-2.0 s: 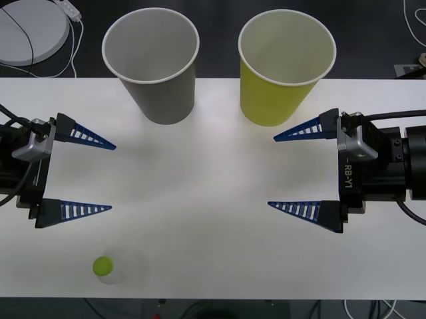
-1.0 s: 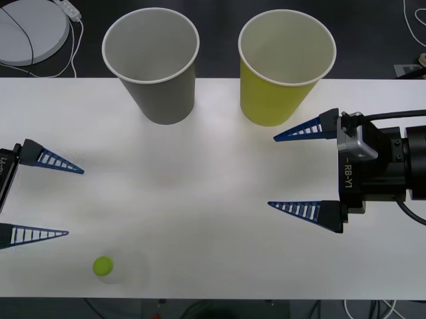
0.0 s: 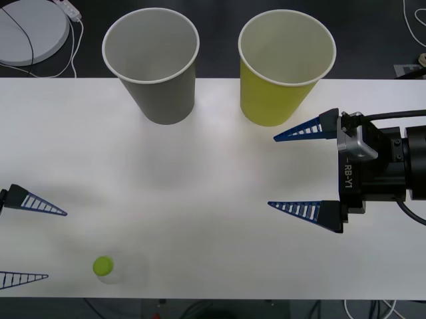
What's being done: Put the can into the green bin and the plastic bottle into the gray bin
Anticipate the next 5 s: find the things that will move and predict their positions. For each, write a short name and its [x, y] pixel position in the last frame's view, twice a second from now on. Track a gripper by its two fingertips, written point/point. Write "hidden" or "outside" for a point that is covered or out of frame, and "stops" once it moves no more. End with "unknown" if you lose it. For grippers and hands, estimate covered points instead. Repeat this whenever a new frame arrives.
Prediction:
robot's left gripper: [47, 273]/[65, 217] [44, 314]/[67, 251] [50, 317]/[67, 254] [64, 306]/[73, 247] [85, 303]/[90, 245] [104, 297]/[106, 241] [118, 295]/[118, 240] [130, 293]/[130, 238] [138, 289]/[136, 235] [138, 274]/[137, 252] [138, 267]/[138, 259]

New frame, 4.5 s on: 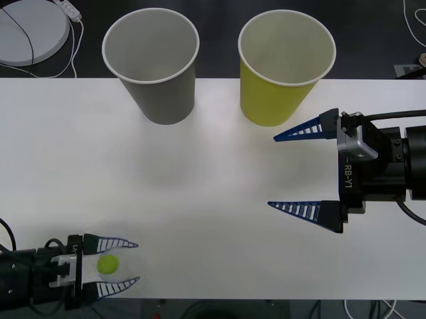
clear plastic bottle with green cap: [120, 266] [122, 266] [119, 264] [109, 257] [97, 234] [70, 210] [45, 185] [25, 158] [5, 131] [0, 102] [0, 76]
robot's left gripper: [138, 275]/[137, 250] [138, 267]/[138, 259] [138, 265]/[138, 256] [130, 258]/[129, 249] [121, 229]/[119, 221] [94, 204]/[91, 196] [68, 182]/[65, 175] [49, 157]/[45, 149] [14, 129]/[12, 122] [10, 100]/[8, 93] [5, 76]/[2, 70]

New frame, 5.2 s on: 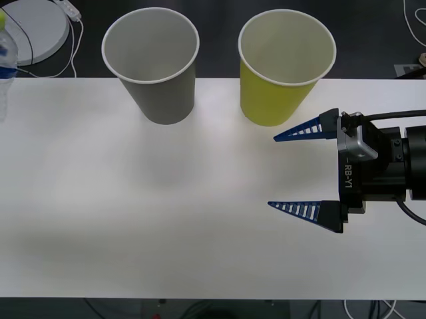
clear plastic bottle with green cap: [0, 66] [11, 52] [22, 35] [46, 20] [69, 2] [105, 4] [128, 7] [137, 15] [148, 36] [153, 62] [157, 85]
robot's left gripper: [14, 69]/[11, 62] [32, 50]/[29, 44] [46, 35]/[43, 29] [71, 21]/[68, 15] outside [128, 0]/outside [150, 4]/outside [156, 9]/[154, 3] [160, 22]/outside [160, 26]/outside [153, 28]/outside

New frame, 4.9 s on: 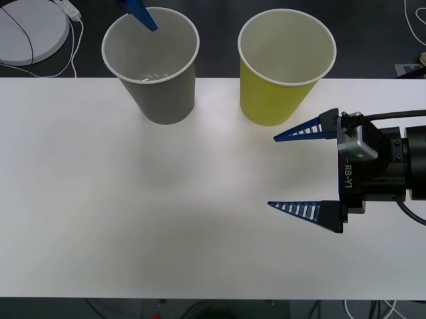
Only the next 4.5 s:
robot's left gripper: [155, 27]/outside [140, 39]/[128, 1] [117, 61]/[109, 22] [99, 88]/[97, 47] [91, 113]/[94, 71] [101, 126]/[103, 83] [123, 138]/[123, 93] [122, 158]/[122, 108] [104, 180]/[106, 125] [88, 202]/[92, 141]

